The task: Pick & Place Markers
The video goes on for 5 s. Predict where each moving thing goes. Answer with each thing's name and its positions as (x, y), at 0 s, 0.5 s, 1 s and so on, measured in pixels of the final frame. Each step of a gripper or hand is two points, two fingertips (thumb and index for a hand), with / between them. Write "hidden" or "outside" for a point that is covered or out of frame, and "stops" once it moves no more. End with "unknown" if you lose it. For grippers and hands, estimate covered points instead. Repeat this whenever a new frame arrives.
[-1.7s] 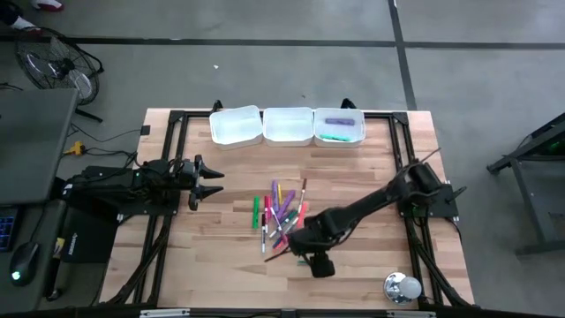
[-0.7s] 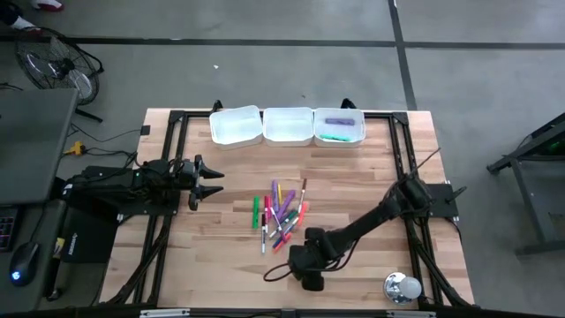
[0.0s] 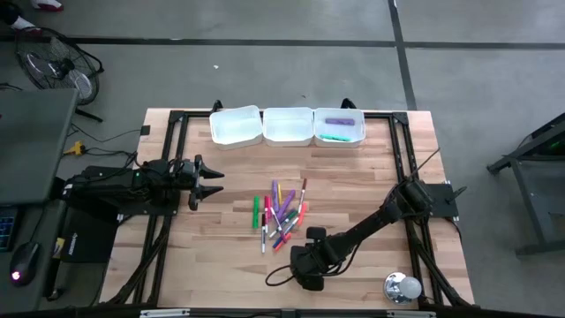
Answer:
hand on the left: outside outside outside outside outside (305, 316)/(316, 313) (288, 314)/(295, 299) (278, 312)/(283, 292) (276, 314)/(281, 295) outside outside
robot's right gripper: (310, 264)/(310, 259) (309, 254)/(310, 252) (310, 231)/(310, 229) (302, 191)/(303, 189) (296, 153)/(297, 151) (296, 128)/(296, 127) (291, 122)/(291, 121) (288, 130)/(288, 128) (289, 130)/(289, 127) (291, 137)/(292, 134) (294, 166)/(296, 163)

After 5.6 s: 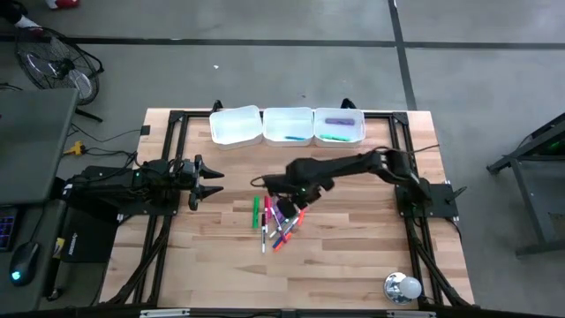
small coral red marker: (302, 214) (302, 214) (302, 214) (305, 215) hidden hidden (316, 213) (316, 213) (315, 207) hidden hidden
magenta-capped white marker: (279, 225) (279, 225) (279, 225) (278, 222) (282, 216) (282, 218) (280, 225) (271, 236) (262, 241) stops
robot's right gripper: (307, 204)/(310, 202) (301, 219)/(308, 217) (297, 216)/(309, 214) (305, 216)/(316, 213) (307, 215)/(319, 211) (309, 218)/(318, 211) (311, 215)/(316, 211) (314, 214)/(315, 213) (312, 209)/(313, 208) (301, 188)/(302, 187) (295, 146)/(296, 145)

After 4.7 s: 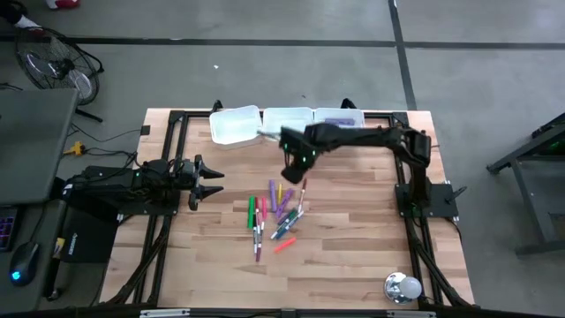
robot's right gripper: (296, 170)/(297, 169) (294, 136)/(294, 135) (294, 126)/(294, 125) (295, 125)/(295, 123) (295, 128)/(295, 121) (292, 142)/(291, 134) (287, 178)/(282, 171) (288, 199)/(282, 193) (287, 202)/(281, 196) (288, 205)/(282, 199) (287, 209)/(283, 202)

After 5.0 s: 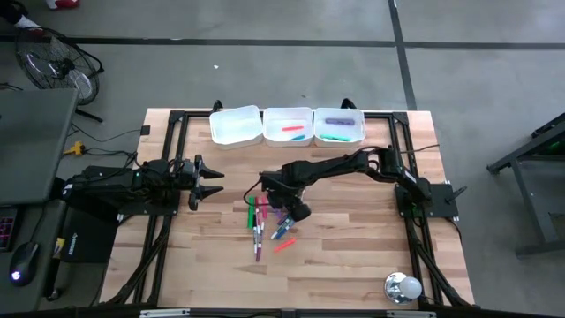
thick dark purple marker: (285, 204) hidden hidden hidden hidden (322, 156) (340, 130) (338, 131) stops
hand on the left: outside outside outside outside outside outside (311, 316)/(328, 310) (307, 316)/(324, 308) (304, 316)/(321, 305) (300, 316)/(318, 303) outside
robot's right gripper: (287, 209)/(283, 202) (286, 210)/(284, 203) (286, 209)/(286, 206) (286, 207)/(286, 205) (299, 190)/(299, 187) (322, 157)/(323, 154) (341, 131)/(342, 129) (340, 127)/(340, 124) (336, 127)/(337, 122) (331, 131)/(334, 126) (308, 151)/(311, 148)

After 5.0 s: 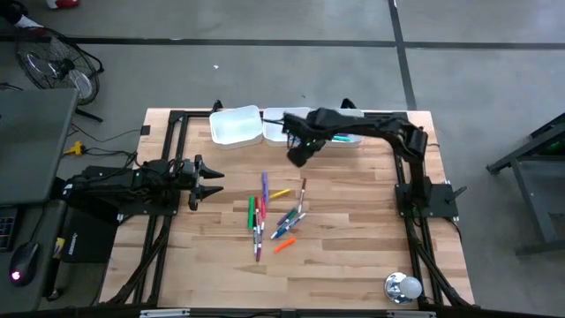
brown-capped white marker: (302, 196) (302, 196) (302, 196) (302, 196) (302, 197) (301, 198) (303, 197) (305, 196) (304, 196) (303, 196) (291, 178)
robot's right gripper: (308, 151)/(311, 148) (287, 169)/(292, 167) (296, 187)/(301, 185) (295, 197)/(305, 195) (300, 203)/(311, 200) (299, 204)/(309, 202) (301, 208)/(310, 202) (301, 206)/(310, 200) (305, 204)/(308, 201) (307, 203)/(307, 202) (305, 195)/(306, 195)

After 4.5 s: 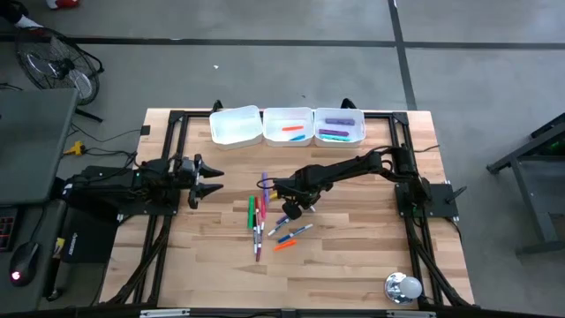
brown-capped white marker: (303, 196) (291, 178) (279, 161) hidden hidden hidden hidden (298, 152) stops
robot's left gripper: (224, 174)/(223, 185) (229, 170)/(230, 180) (241, 165)/(242, 175) (271, 153)/(273, 164) (282, 153)/(284, 164) (275, 153)/(279, 164) (265, 153)/(269, 164) (254, 153)/(258, 164) stops
robot's right gripper: (307, 203)/(307, 202) (305, 195)/(306, 195) (287, 172)/(288, 171) (280, 161)/(280, 161) (283, 167)/(283, 167) (301, 167)/(302, 166) (304, 170)/(304, 170) (306, 159)/(306, 159) (308, 148)/(308, 148) (304, 147)/(304, 147) (302, 150)/(302, 150)

